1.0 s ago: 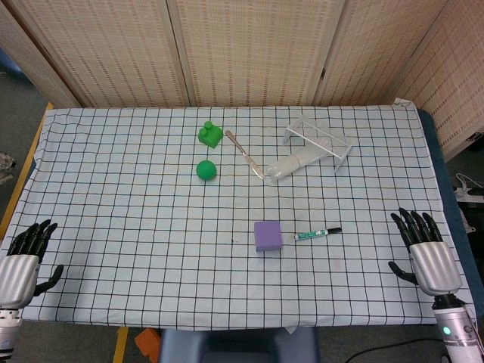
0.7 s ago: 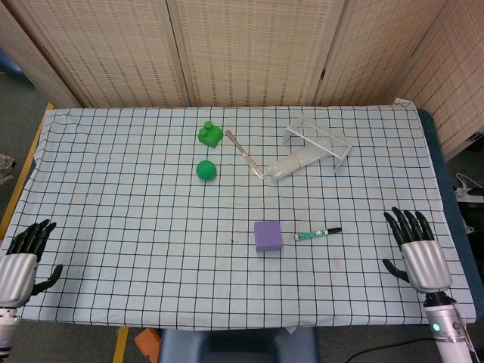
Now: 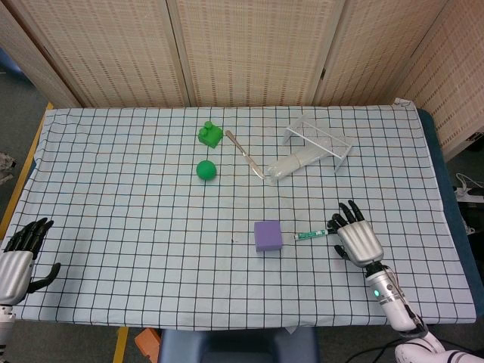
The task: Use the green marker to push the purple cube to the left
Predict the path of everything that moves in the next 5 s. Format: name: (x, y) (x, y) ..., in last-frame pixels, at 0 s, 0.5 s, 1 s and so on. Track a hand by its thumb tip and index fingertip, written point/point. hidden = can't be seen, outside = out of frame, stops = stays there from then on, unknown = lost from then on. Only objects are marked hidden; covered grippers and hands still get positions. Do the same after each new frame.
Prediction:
green marker: (318, 234) (318, 234) (318, 234) (318, 234) (319, 237) (319, 240) (323, 238) (320, 233) (303, 233) (281, 235) (254, 236)
purple cube: (268, 236) (268, 236) (268, 236) (268, 236) (268, 236) (268, 236) (268, 236) (268, 236) (263, 236) (245, 237) (217, 238)
right robot hand: (336, 246)/(328, 225) (323, 239)/(318, 225) (315, 240)/(310, 227) (312, 239)/(308, 229) (310, 240)/(306, 230) (310, 241)/(306, 232) (314, 240)/(310, 230) (312, 236)/(308, 226) (295, 236)/(291, 226) (274, 238)/(269, 228) (245, 240)/(240, 228)

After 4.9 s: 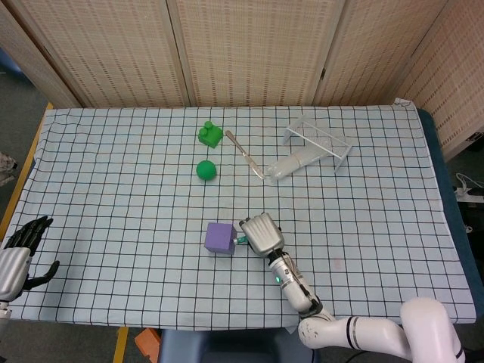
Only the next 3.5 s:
green marker: (257, 237) (242, 232) (225, 231) (209, 233) (200, 234) (236, 224) (314, 231) (316, 232)
purple cube: (220, 238) (205, 235) (189, 237) (173, 238) (163, 240) stops
left robot hand: (58, 262)/(52, 219) (57, 262)/(51, 219) (56, 261)/(50, 219) (53, 259)/(46, 217) (49, 259)/(42, 216) (52, 261)/(45, 219) (60, 261)/(55, 219) (61, 260)/(57, 219)
right robot hand: (249, 240)/(244, 229) (232, 237)/(228, 225) (216, 236)/(211, 225) (200, 237)/(195, 226) (191, 237)/(186, 227) (228, 228)/(222, 216) (306, 234)/(303, 222) (320, 248)/(306, 213)

